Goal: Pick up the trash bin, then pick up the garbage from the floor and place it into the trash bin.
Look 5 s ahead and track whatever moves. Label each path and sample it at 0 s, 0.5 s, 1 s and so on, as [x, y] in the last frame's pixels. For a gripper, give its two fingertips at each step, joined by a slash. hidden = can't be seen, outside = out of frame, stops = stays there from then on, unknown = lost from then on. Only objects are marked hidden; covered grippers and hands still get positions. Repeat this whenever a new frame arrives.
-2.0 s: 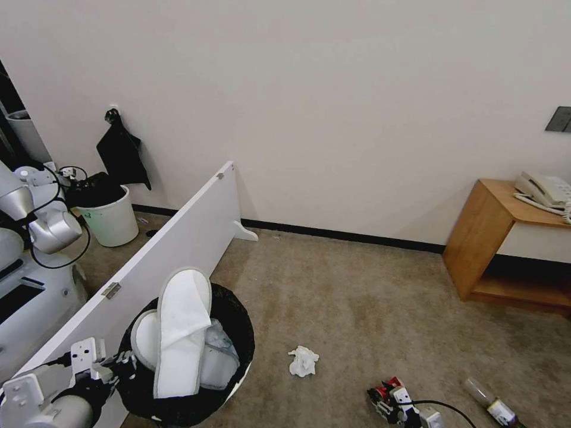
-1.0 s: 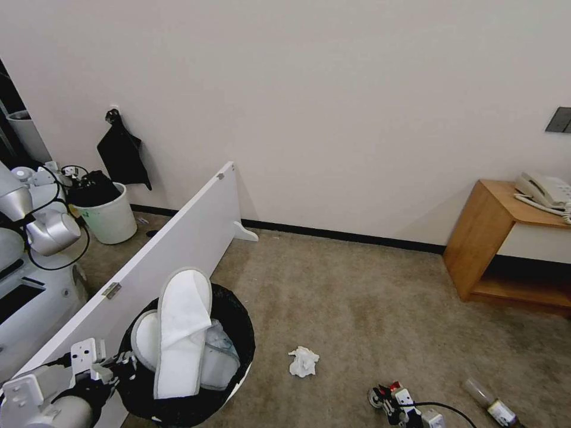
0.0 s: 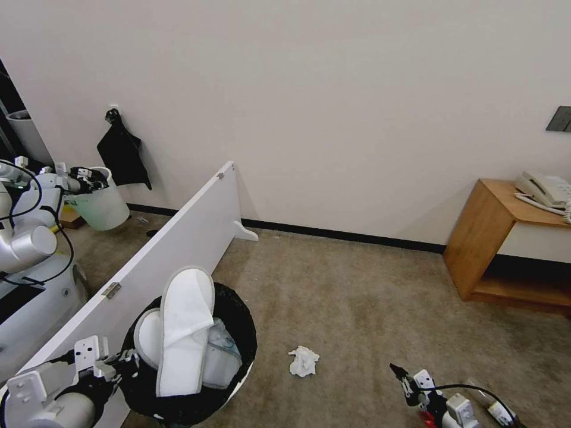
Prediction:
crushed red soda can: [429, 419] hidden hidden hidden hidden hidden hidden hidden hidden [445, 411] [441, 402]
crumpled white tissue: [303, 361] [303, 361] [303, 361] [303, 361] [303, 361] [303, 361] [303, 361] [303, 361] [303, 361] [302, 348] [301, 332]
robot's right gripper: [394, 368]/[394, 368] [396, 364]/[396, 364] [398, 366]/[398, 366] [423, 363]/[409, 376] [434, 366]/[408, 391] [446, 383]/[416, 405] [452, 398]/[416, 414] [456, 399]/[419, 412] stops

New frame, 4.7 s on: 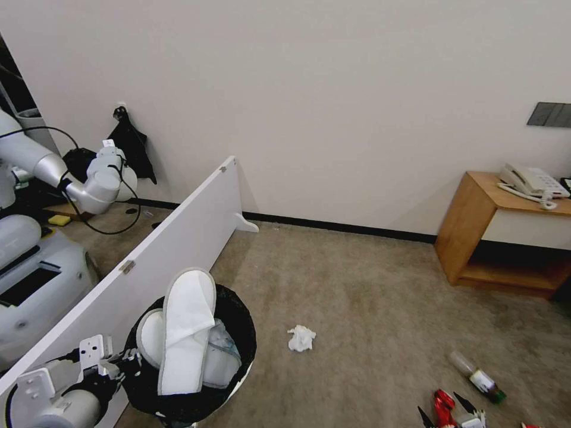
crushed red soda can: [445, 411] [438, 395] [432, 383] [432, 383] [432, 383] [432, 383] [432, 383] [431, 383] [432, 384] [438, 356] [400, 300]
crumpled white tissue: [302, 339] [301, 327] [300, 318] stops
robot's right gripper: [458, 398]/[421, 411] [456, 398]/[420, 411] [453, 395]/[416, 402] [450, 398]/[414, 396] [452, 397]/[417, 395] [446, 397]/[412, 395] [443, 393]/[410, 390] [441, 389]/[414, 388] [440, 395]/[423, 394] [450, 376]/[432, 377] [418, 303]/[400, 310]

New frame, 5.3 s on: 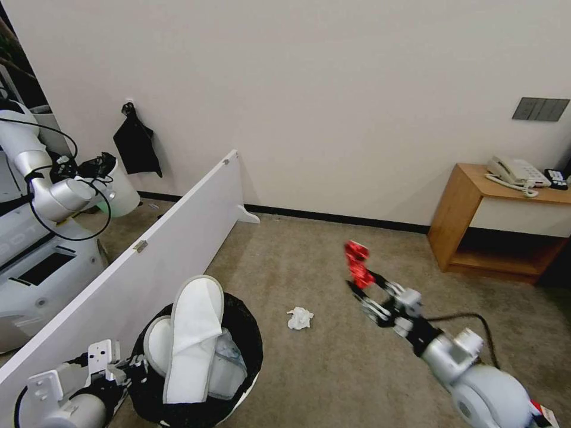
white trash bin with black liner: [196, 361] [196, 362] [195, 361] [195, 362] [195, 364] [196, 364] [193, 361] [189, 361] [180, 364] [183, 365] [185, 365]
crushed red soda can: [359, 265] [267, 262] [213, 294] [204, 334] [212, 373] [232, 376] [231, 374] [227, 374] [217, 376] [221, 379] [223, 379]
robot's left gripper: [148, 350]/[149, 350] [147, 352]/[148, 352] [147, 353]/[148, 353] [147, 352]/[148, 352] [148, 355]/[149, 355] [148, 358]/[149, 357] [144, 355]/[145, 355] [139, 354]/[141, 354] [129, 359]/[130, 359] [133, 361]/[135, 361] [134, 360]/[136, 360]
robot's right gripper: [374, 279]/[358, 289] [269, 267]/[255, 284] [222, 297]/[210, 320] [213, 330]/[204, 357] [225, 332]/[211, 373] [231, 322]/[213, 376] [300, 256]/[274, 283] [395, 288]/[361, 297] [441, 345]/[399, 351] stops

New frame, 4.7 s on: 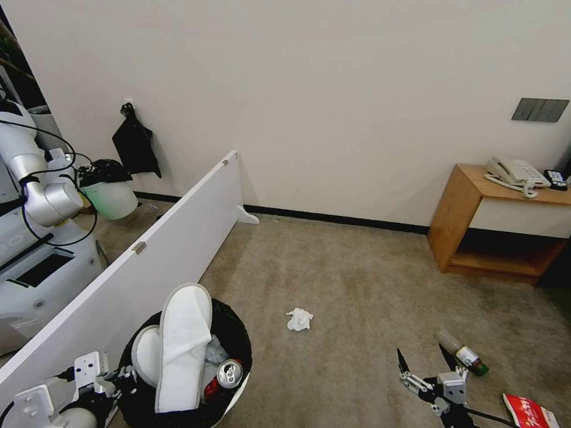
crumpled white tissue: [300, 318] [300, 324] [300, 330] [301, 338] [302, 348] [303, 362] [304, 379] [305, 397] [305, 407] stops
robot's right gripper: [441, 350]/[399, 353] [442, 348]/[400, 352] [441, 347]/[399, 350] [439, 346]/[398, 349] [439, 346]/[398, 350] [437, 345]/[397, 349] [435, 345]/[395, 349] [434, 345]/[394, 349] [423, 346]/[384, 352] [411, 380]/[375, 383] [391, 400]/[357, 400]

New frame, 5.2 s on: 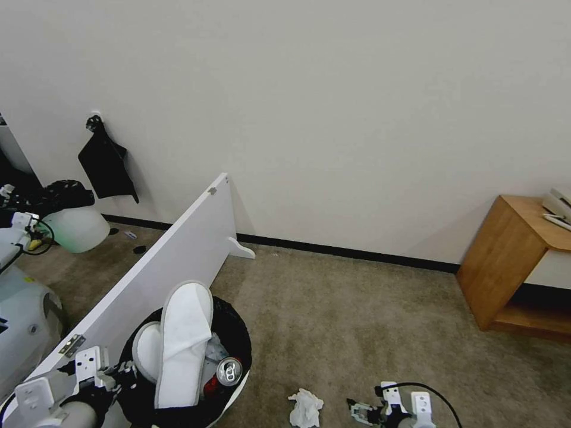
white trash bin with black liner: [185, 363] [183, 362] [182, 362] [182, 362] [182, 361] [182, 361] [183, 360] [184, 361] [185, 362] [191, 364] [206, 369]
crushed red soda can: [222, 377] [221, 376] [221, 375] [221, 374] [221, 374] [221, 374] [221, 374] [222, 375] [223, 376] [228, 378] [243, 386]
crumpled white tissue: [305, 408] [305, 408] [305, 408] [305, 408] [305, 408] [305, 408] [305, 408] [309, 400] [312, 392] [315, 372] [315, 332]
robot's left gripper: [135, 357]/[136, 357] [132, 357]/[133, 357] [132, 357]/[134, 356] [132, 356]/[133, 356] [132, 356]/[133, 356] [132, 356]/[133, 355] [132, 355]/[133, 354] [132, 355]/[133, 354] [133, 354]/[134, 354] [140, 357]/[141, 357] [163, 360]/[164, 360]
robot's right gripper: [385, 403]/[350, 403] [359, 401]/[326, 406] [331, 397]/[300, 405] [330, 400]/[298, 406] [328, 402]/[296, 407] [323, 403]/[295, 406] [318, 405]/[307, 406] [313, 404]/[313, 404] [317, 399]/[317, 399] [320, 367]/[320, 367] [322, 325]/[322, 325]

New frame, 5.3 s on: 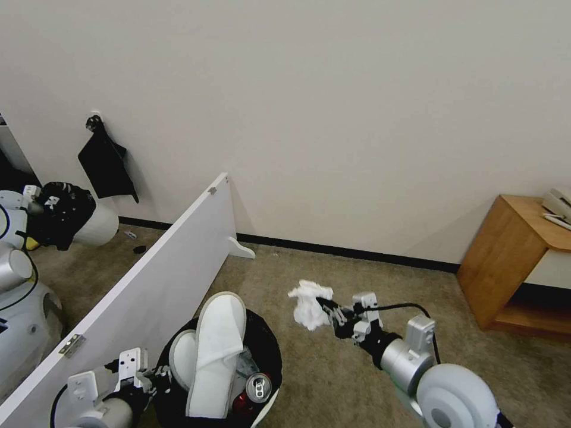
white trash bin with black liner: [217, 373] [221, 374] [225, 376] [221, 373] [222, 374] [224, 374] [219, 367] [215, 366] [213, 366] [211, 365] [208, 363]
crushed red soda can: [252, 393] [256, 395] [259, 397] [258, 395] [255, 398] [259, 394] [254, 388] [252, 387] [249, 386] [247, 385] [245, 382]
crumpled white tissue: [311, 304] [275, 311] [239, 317] [239, 348] [246, 360] [230, 358] [235, 356] [243, 362] [241, 361] stops
robot's left gripper: [171, 363]/[173, 363] [177, 368]/[178, 368] [177, 365]/[178, 365] [176, 362]/[177, 361] [177, 361]/[178, 361] [177, 361]/[178, 361] [173, 358]/[174, 358] [169, 358]/[170, 357] [166, 356]/[167, 356] [163, 356]/[164, 356] [161, 352]/[162, 352]
robot's right gripper: [319, 299]/[319, 299] [285, 271]/[284, 271] [253, 314]/[253, 314] [252, 343]/[252, 343] [254, 357]/[254, 357] [258, 348]/[245, 357] [275, 331]/[246, 355] [283, 314]/[251, 345] [341, 280]/[308, 300] [461, 322]/[415, 324] [514, 349]/[459, 341]

